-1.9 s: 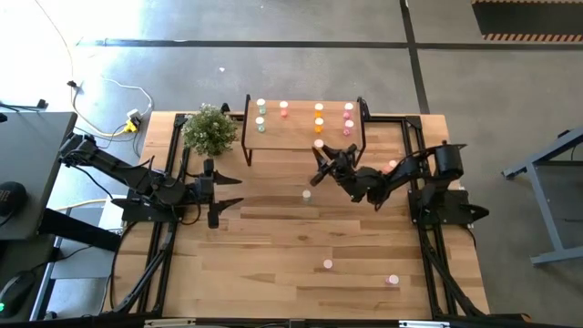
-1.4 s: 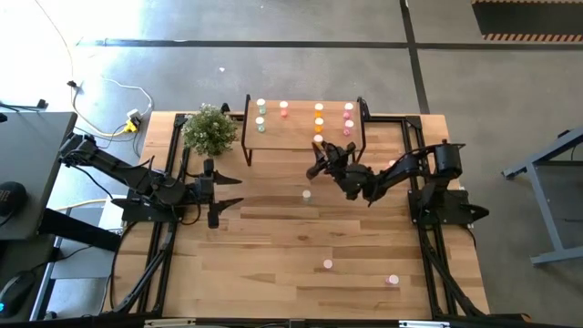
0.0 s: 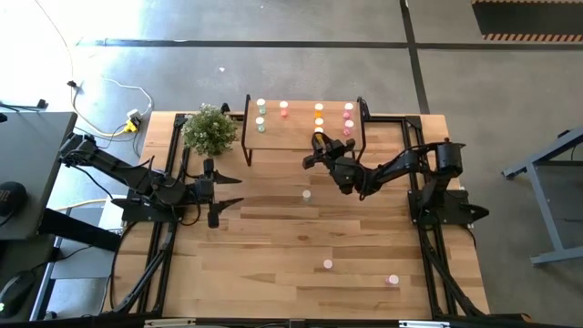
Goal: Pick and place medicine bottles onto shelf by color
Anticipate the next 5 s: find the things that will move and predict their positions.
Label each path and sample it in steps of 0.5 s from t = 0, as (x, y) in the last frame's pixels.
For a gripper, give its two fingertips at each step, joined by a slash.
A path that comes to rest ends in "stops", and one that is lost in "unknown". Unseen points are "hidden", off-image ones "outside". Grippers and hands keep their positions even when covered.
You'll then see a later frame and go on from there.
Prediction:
robot's right gripper: (314, 136)/(318, 134) (312, 136)/(321, 133) (311, 136)/(320, 133) (313, 135)/(322, 133) (314, 134)/(323, 132) (311, 134)/(320, 131) (313, 131)/(322, 128) (313, 130)/(322, 127) (314, 129)/(323, 126) (318, 133)/(327, 130) (324, 161)/(334, 156)

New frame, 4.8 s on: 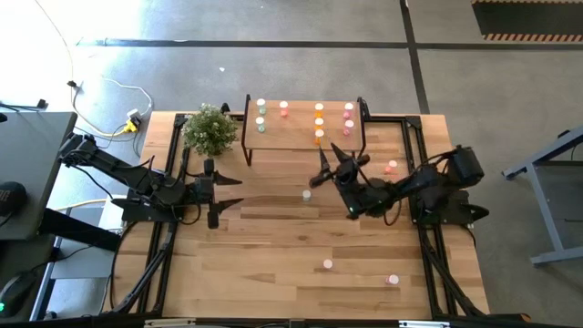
robot's left gripper: (243, 183)/(244, 199) (244, 192)/(243, 207) (244, 195)/(243, 211) (245, 199)/(243, 214) (265, 198)/(265, 213) (283, 190)/(285, 203) (291, 187)/(293, 200) (299, 189)/(302, 201) (305, 188)/(308, 200) stops
robot's right gripper: (320, 147)/(330, 143) (325, 188)/(334, 181) (309, 246)/(311, 234) (321, 247)/(326, 236) (336, 208)/(344, 199) (347, 182)/(356, 173) (347, 171)/(356, 163) (348, 164)/(358, 157) stops

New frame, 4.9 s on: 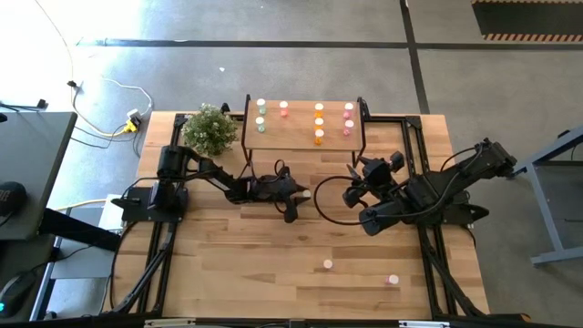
green medicine bottle: (306, 196) (307, 198) (297, 190) (276, 168) (256, 146) (257, 139) stops
robot's left gripper: (308, 191)/(310, 198) (309, 194)/(310, 200) (301, 187)/(302, 193) (276, 164)/(278, 171) (259, 141)/(262, 147) (259, 134)/(262, 139) stops

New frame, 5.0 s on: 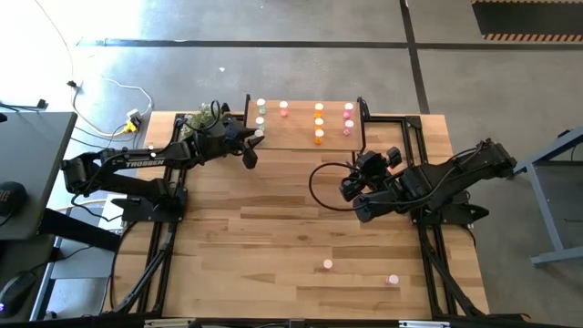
robot's left gripper: (260, 131)/(264, 136) (260, 131)/(264, 137) (258, 128)/(264, 136) (258, 124)/(265, 134) (256, 116)/(264, 128) (254, 144)/(258, 158) (255, 178)/(256, 193) (251, 207)/(248, 224) (248, 215)/(244, 232) (248, 204)/(247, 221) (248, 191)/(249, 207)
robot's right gripper: (347, 162)/(357, 155) (347, 162)/(357, 155) (347, 162)/(357, 155) (347, 162)/(357, 155) (347, 163)/(357, 156) (348, 182)/(356, 175) (355, 202)/(364, 198) (346, 230)/(352, 225) (342, 216)/(350, 210) (366, 175)/(377, 172) (391, 160)/(401, 160)

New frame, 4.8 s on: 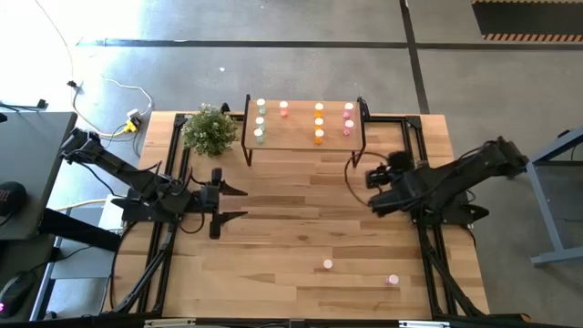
robot's left gripper: (248, 196)/(249, 213) (249, 186)/(250, 203) (250, 184)/(251, 201) (250, 186)/(250, 202) stops
robot's right gripper: (381, 163)/(391, 161) (398, 156)/(408, 156) (403, 152)/(413, 153) (396, 151)/(405, 153) (394, 148)/(403, 151) (390, 153)/(400, 155) (391, 157)/(402, 161) (389, 161)/(400, 165) (388, 161)/(399, 165) (386, 162)/(396, 165) (387, 164)/(394, 166)

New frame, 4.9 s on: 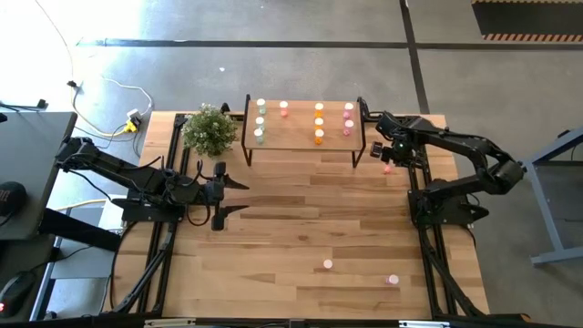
coral pink medicine bottle: (390, 167) (389, 166) (386, 165) (369, 162) (352, 159) (336, 154) (325, 139) (314, 124) (304, 116) (295, 120) (288, 129)
robot's left gripper: (250, 189)/(250, 206) (250, 189)/(249, 206) (250, 189)/(250, 206) (250, 189)/(250, 206) (249, 176)/(251, 192) (249, 171)/(251, 187) stops
robot's right gripper: (387, 164)/(394, 166) (389, 166)/(395, 167) (388, 166)/(394, 168) (380, 169)/(386, 170) (354, 167)/(358, 166) (344, 155)/(346, 153) (332, 137)/(336, 135) (317, 123)/(321, 119) (304, 114)/(308, 110) (296, 122)/(299, 117) (289, 131)/(291, 125)

